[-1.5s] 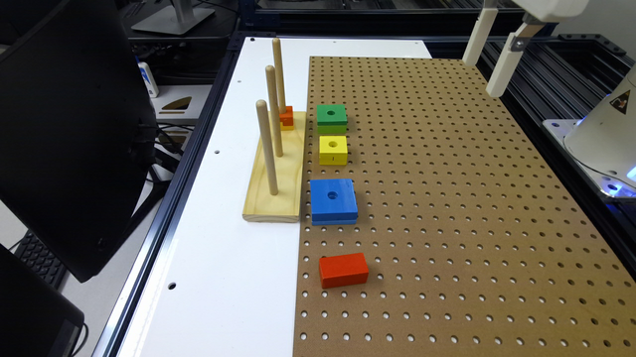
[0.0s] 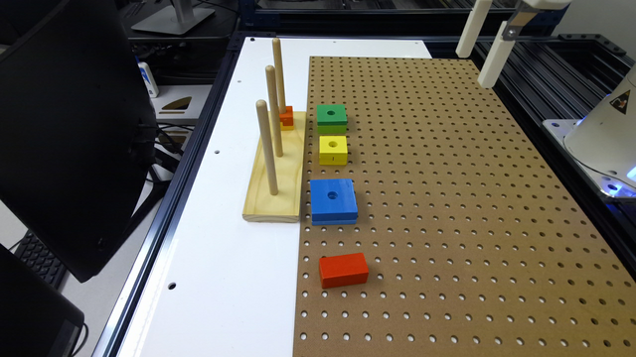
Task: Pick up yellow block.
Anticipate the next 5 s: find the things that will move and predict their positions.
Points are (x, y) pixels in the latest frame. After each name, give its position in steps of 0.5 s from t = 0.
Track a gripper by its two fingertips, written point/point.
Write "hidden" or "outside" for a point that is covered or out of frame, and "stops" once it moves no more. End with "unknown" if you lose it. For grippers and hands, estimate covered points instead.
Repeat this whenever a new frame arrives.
white robot gripper: (485, 84)/(462, 55) (464, 84)/(445, 55) (443, 84)/(427, 55) (422, 84)/(409, 56) (395, 88)/(385, 59) (370, 91)/(363, 62) (354, 111)/(348, 81) (351, 126)/(346, 94) (349, 130)/(344, 99) (345, 148)/(341, 117) (338, 153)/(335, 121)

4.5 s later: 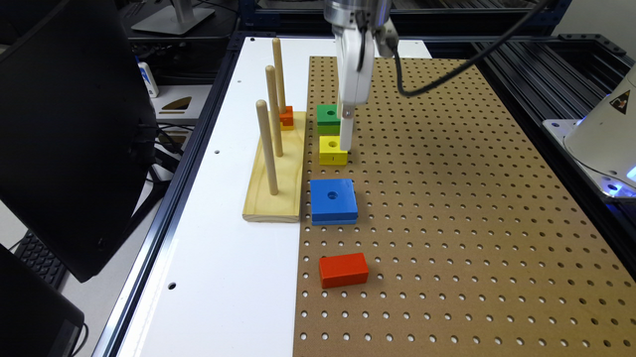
yellow block: (333, 151) (333, 151) (333, 151) (333, 151) (333, 151) (333, 151) (333, 150) (332, 143) (334, 127) (336, 112) (340, 92)
white robot gripper: (345, 148)/(341, 117) (338, 153)/(335, 121) (338, 161)/(335, 129) (337, 164)/(334, 133) (335, 167)/(332, 136) (332, 172)/(331, 144) (331, 167)/(331, 147) (330, 160)/(330, 140) (332, 145)/(332, 125) (334, 130)/(333, 110) (338, 110)/(337, 90)

